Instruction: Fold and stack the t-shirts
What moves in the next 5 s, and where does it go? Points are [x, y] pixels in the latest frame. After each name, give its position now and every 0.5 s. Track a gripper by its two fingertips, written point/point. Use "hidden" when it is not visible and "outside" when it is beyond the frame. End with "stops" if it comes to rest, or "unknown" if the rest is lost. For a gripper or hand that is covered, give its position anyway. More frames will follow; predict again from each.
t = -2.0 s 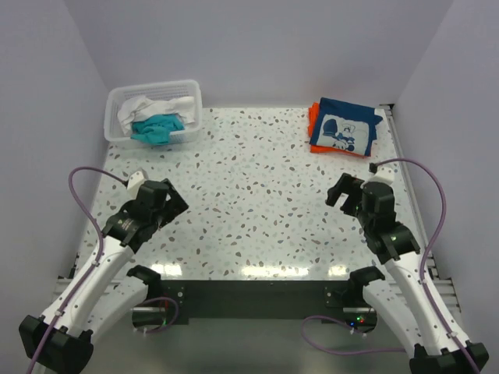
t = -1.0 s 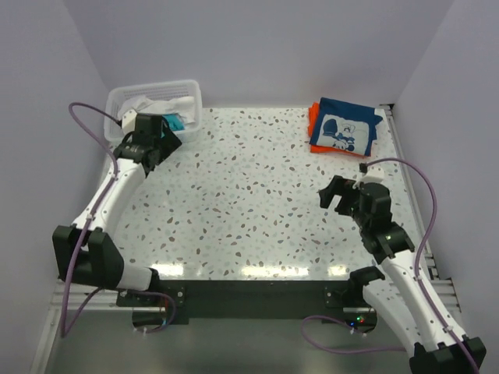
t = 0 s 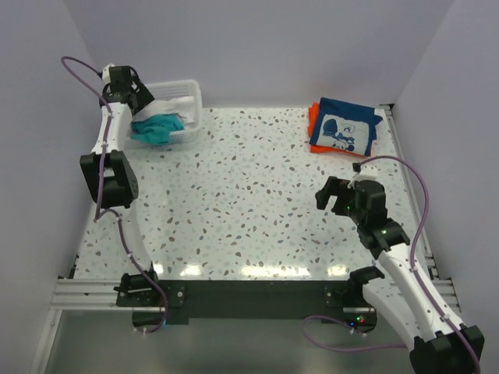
white t-shirt: [154, 111] [157, 110] [159, 107] [163, 105] [167, 102] [168, 108] [169, 106] [169, 97] [185, 82] [232, 95] [282, 156]
robot's left gripper: [128, 115]/[147, 99] [133, 117]/[150, 104] [140, 105]/[140, 105] [121, 67]/[121, 67] [150, 76]/[151, 76] [156, 102]/[169, 95] [155, 88]/[155, 87] [148, 56]/[148, 56] [179, 24]/[179, 24] [222, 8]/[222, 8] [298, 93]/[299, 93]
robot's right gripper: [317, 193]/[342, 197] [318, 194]/[342, 198] [317, 195]/[342, 199] [318, 194]/[343, 198] [318, 194]/[343, 197] [318, 194]/[343, 198] [317, 195]/[342, 199] [317, 195]/[342, 199] [317, 194]/[342, 198] [319, 192]/[344, 196] [330, 192]/[355, 198]

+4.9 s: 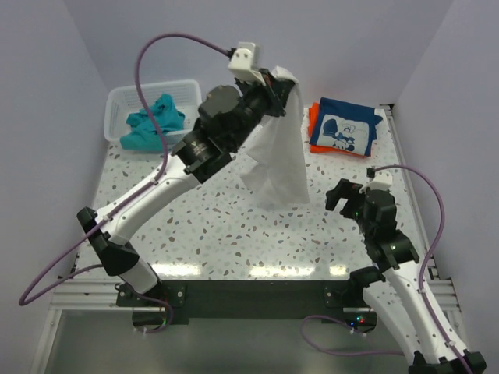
white t-shirt: [278, 150] [299, 181] [247, 203] [245, 202] [244, 201] [243, 201] [246, 191] [249, 188] [248, 201] [246, 210] [246, 211]
robot's left gripper: [290, 80]/[291, 80] [274, 125]/[274, 125] [179, 196]/[203, 182] [179, 238]/[201, 225] [195, 234]/[207, 227] [202, 226]/[202, 226] [209, 177]/[209, 177] [182, 114]/[182, 114] [193, 131]/[193, 131] [220, 173]/[244, 173] [239, 193]/[264, 195]
robot's right gripper: [328, 192]/[354, 197] [333, 191]/[359, 198] [301, 207]/[324, 206] [278, 239]/[301, 234] [271, 236]/[292, 233] [279, 229]/[279, 229] [281, 196]/[281, 196] [305, 146]/[305, 146] [297, 171]/[297, 171] [300, 191]/[300, 191] [301, 196]/[301, 196]

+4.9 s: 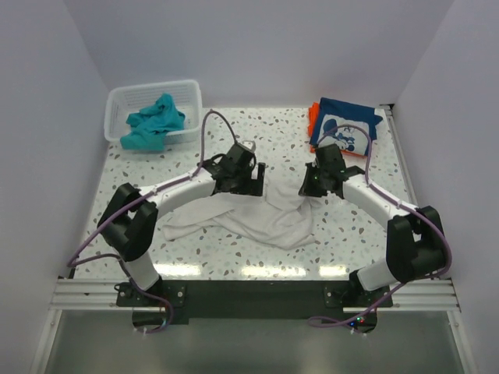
white t-shirt: [246, 210] [246, 211] [246, 212] [246, 211] [246, 210] [246, 210] [246, 210] [246, 211] [247, 207] [250, 175] [246, 137]
robot's left gripper: [236, 189]/[261, 191] [238, 195]/[257, 195] [241, 191]/[253, 190] [223, 184]/[223, 184] [210, 188]/[211, 188] [194, 185]/[220, 180] [216, 188]/[242, 186] [216, 194]/[240, 195] [214, 184]/[214, 184] [199, 144]/[199, 144] [126, 122]/[126, 122]
robot's right gripper: [300, 192]/[300, 192] [303, 200]/[303, 200] [304, 200]/[304, 200] [306, 199]/[306, 199] [306, 200]/[306, 200] [306, 200]/[306, 200] [306, 200]/[306, 200] [305, 200]/[305, 200] [305, 200]/[305, 200] [316, 161]/[316, 161] [366, 137]/[366, 137]

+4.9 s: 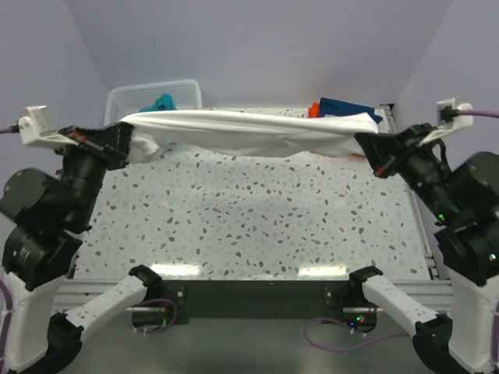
white t-shirt: [246, 133] [245, 162] [264, 154] [259, 183] [256, 192] [256, 192] [254, 192] [253, 192] [255, 192] [255, 192] [253, 187]
robot's left gripper: [132, 119]/[132, 119] [160, 110]/[160, 110] [181, 118]/[181, 118] [162, 224]/[188, 212] [161, 231]/[184, 214] [165, 232]/[178, 220] [167, 220]/[175, 212] [173, 214]/[173, 214] stops
robot's right gripper: [360, 133]/[360, 133] [341, 135]/[341, 135] [330, 132]/[330, 132] [326, 212]/[354, 215] [307, 214]/[332, 216] [305, 215]/[329, 216] [305, 217]/[330, 218] [306, 219]/[330, 219] [291, 260]/[315, 253] [295, 264]/[309, 260] [302, 259]/[302, 259]

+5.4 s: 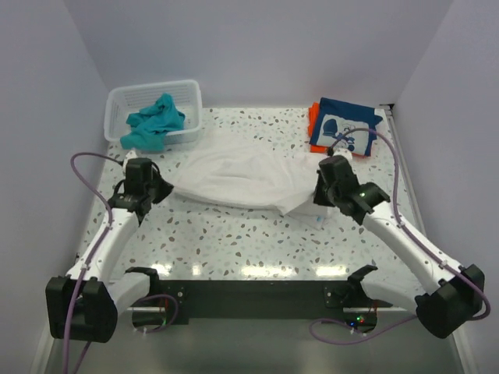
white t-shirt: [251, 178] [264, 163] [246, 156] [244, 201] [248, 236] [249, 230] [249, 234] [249, 241] stops
robot's left gripper: [171, 186]/[171, 186] [146, 108]/[146, 108] [76, 90]/[76, 90] [129, 103]/[129, 103] [181, 174]/[181, 174] [184, 166]/[184, 166] [179, 176]/[179, 176] [174, 189]/[174, 189] [172, 194]/[172, 194] [165, 203]/[174, 197] [159, 200]/[179, 184]
robot's right gripper: [317, 195]/[317, 195] [370, 112]/[370, 112] [451, 121]/[451, 121] [383, 119]/[383, 119] [314, 157]/[314, 157] [307, 155]/[307, 155] [317, 172]/[317, 172] [323, 201]/[323, 201] [318, 229]/[318, 229] [310, 251]/[314, 251] [297, 238]/[320, 240]

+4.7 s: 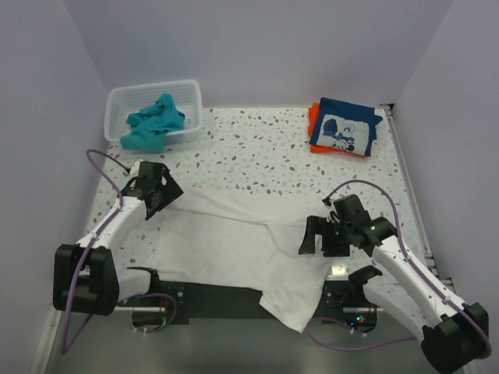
white t-shirt: [249, 245] [250, 240] [250, 235] [250, 227] [251, 211] stops
robot's left gripper: [157, 210]/[177, 193] [169, 202]/[190, 187] [176, 199]/[196, 185] [176, 188]/[196, 175] [175, 182]/[195, 168] [169, 187]/[189, 172] [191, 246]/[213, 230] [173, 254]/[188, 235] [171, 249]/[173, 246] [172, 246]/[172, 246] [173, 243]/[173, 243]
robot's right gripper: [300, 251]/[323, 254] [294, 225]/[317, 228] [298, 211]/[322, 215] [296, 184]/[319, 188] [292, 166]/[315, 169] [299, 168]/[323, 172] [305, 189]/[329, 193] [305, 189]/[330, 193] [306, 190]/[330, 194] [292, 210]/[317, 207] [293, 261]/[316, 254]

